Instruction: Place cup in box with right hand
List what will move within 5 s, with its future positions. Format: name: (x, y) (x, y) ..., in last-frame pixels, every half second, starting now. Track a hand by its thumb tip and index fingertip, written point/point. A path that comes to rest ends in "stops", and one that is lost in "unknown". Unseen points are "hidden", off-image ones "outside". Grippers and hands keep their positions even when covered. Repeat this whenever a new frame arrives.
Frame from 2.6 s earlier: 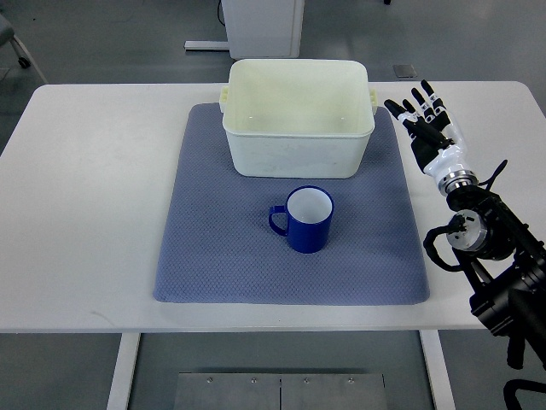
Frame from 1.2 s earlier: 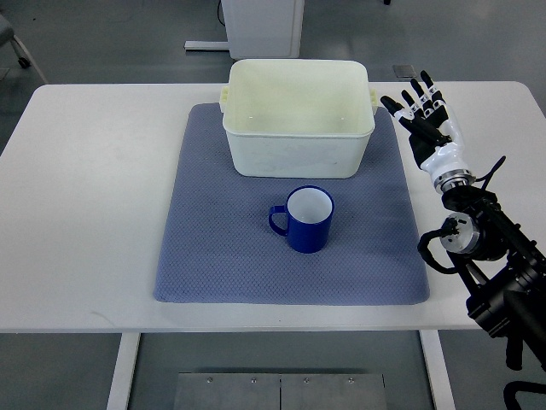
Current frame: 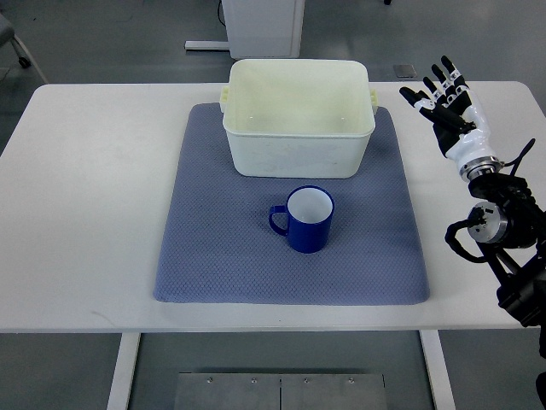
right robot hand: (401, 90)/(444, 57) (395, 76)/(431, 20) (365, 89)/(386, 13) (346, 121)/(352, 46) (339, 142)/(344, 68) (332, 164)/(336, 90) (318, 187)/(324, 118) (309, 201)/(319, 132) (302, 213)/(315, 144) (295, 223)/(310, 154) (288, 233)/(304, 165)

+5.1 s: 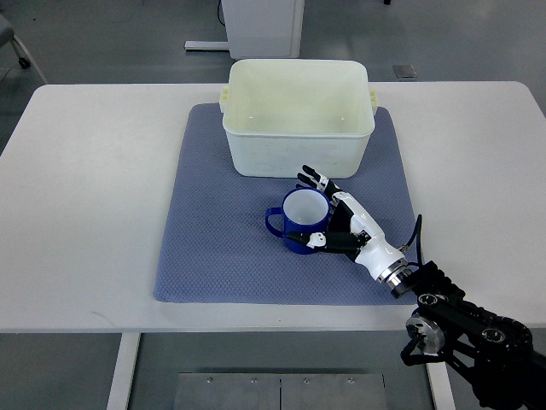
blue mug: (304, 221) (306, 218) (315, 199) (326, 159) (320, 117) (313, 75) (306, 78) (305, 82) (291, 99) (272, 121) (270, 123)
right robot hand: (288, 235)/(304, 167) (285, 229)/(295, 177) (295, 207)/(299, 165) (305, 169)/(311, 124) (297, 127)/(311, 82) (288, 84)/(311, 39) (281, 84)/(305, 43) (279, 88)/(305, 49) (279, 88)/(309, 37) (290, 81)/(328, 15) (355, 71)/(397, 21)

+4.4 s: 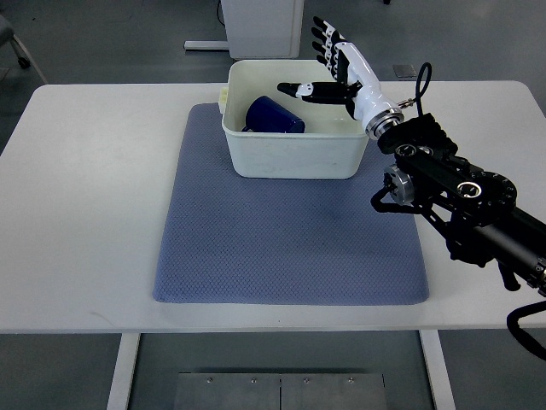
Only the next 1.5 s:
right robot hand: (278, 86)/(314, 18) (343, 69)/(384, 14) (395, 83)/(436, 51) (398, 104)/(437, 80)

